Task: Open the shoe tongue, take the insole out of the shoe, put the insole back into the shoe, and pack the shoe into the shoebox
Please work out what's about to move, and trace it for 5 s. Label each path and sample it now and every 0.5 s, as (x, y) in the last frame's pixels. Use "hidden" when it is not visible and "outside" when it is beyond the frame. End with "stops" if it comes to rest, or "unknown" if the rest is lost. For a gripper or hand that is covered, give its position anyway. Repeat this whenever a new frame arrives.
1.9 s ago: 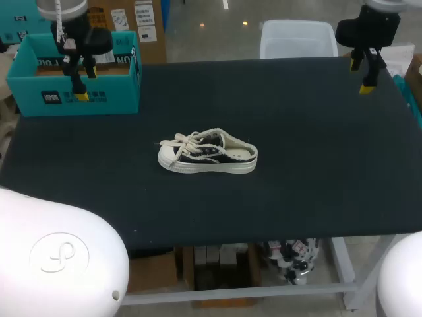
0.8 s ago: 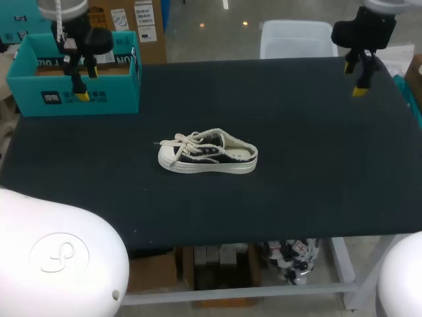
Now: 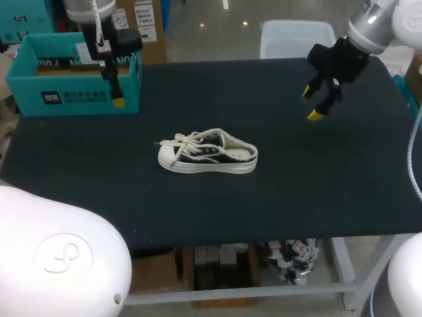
robot's left gripper: (118, 91) (123, 93) (135, 100) (148, 102) (149, 104) (152, 106) (158, 107) (170, 110) (176, 111) (177, 110) (188, 112)
robot's right gripper: (310, 104) (310, 110) (294, 125) (275, 136) (261, 148) (254, 154) (251, 158) (248, 161) stops

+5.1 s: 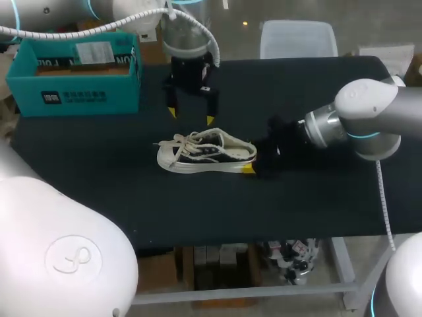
robot's left gripper: (193, 114) (206, 120) (214, 130) (215, 139) (216, 144) (213, 140) (199, 134) (173, 130) (166, 131) (170, 121) (191, 116)

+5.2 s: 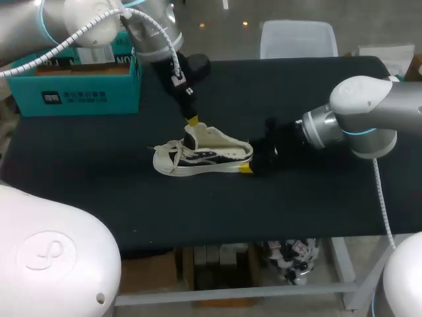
robot's left gripper: (193, 119) (204, 131) (205, 141) (210, 145) (209, 156) (206, 158) (206, 162) (207, 164) (206, 161) (205, 159) (203, 156)

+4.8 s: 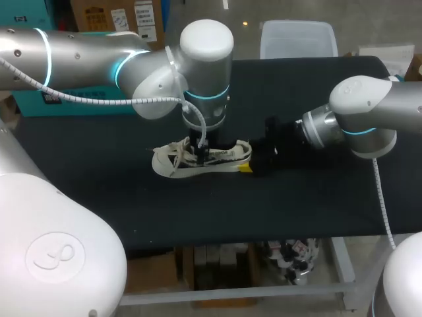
black and white canvas shoe: (201, 157) (201, 153) (202, 151) (204, 147) (206, 144) stops
white and blue insole: (205, 157) (205, 153) (206, 150) (208, 146) (212, 141) (215, 138) (219, 136) (223, 142) (223, 146) stops
robot's left gripper: (203, 157) (203, 153) (203, 151) (208, 142) (210, 137) (213, 127) (212, 125) (221, 133) (221, 138) (226, 145) (232, 145)

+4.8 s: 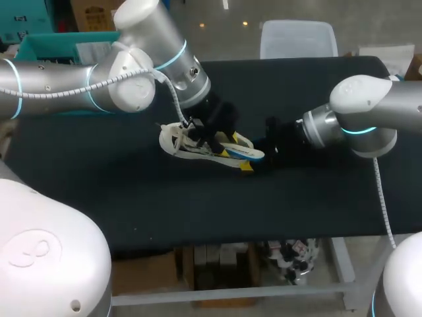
black and white canvas shoe: (206, 143) (206, 143) (206, 143) (206, 143) (205, 143) (206, 143) (206, 143) (206, 143) (206, 143) (208, 142) (216, 139)
white and blue insole: (224, 147) (227, 143) (221, 134) (214, 124) (205, 116) (192, 108) (162, 106) (145, 112) (141, 114) stops
robot's left gripper: (230, 145) (234, 142) (228, 130) (222, 117) (207, 109) (187, 104) (154, 104) (138, 109) (129, 112) stops
robot's right gripper: (245, 158) (245, 158) (245, 158) (246, 158) (260, 142) (254, 118) (235, 112) (221, 114) (217, 122) (220, 123) (228, 122)

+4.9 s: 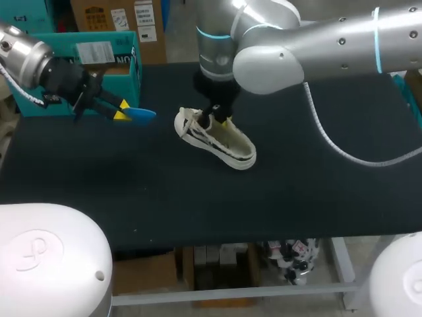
black and white canvas shoe: (216, 138) (218, 145) (220, 152) (222, 158) stops
white and blue insole: (138, 115) (140, 118) (143, 120) (147, 124) (162, 135) (183, 145) (193, 147) (200, 148) (211, 159) (213, 161) (215, 163)
robot's left gripper: (128, 113) (129, 113) (133, 115) (139, 119) (154, 131) (180, 143) (185, 146) (195, 149) (206, 158) (208, 160) (209, 161)
robot's right gripper: (226, 121) (235, 133) (232, 143) (230, 143) (246, 133) (248, 134) (262, 126) (266, 126) (269, 136) (258, 148) (247, 155)

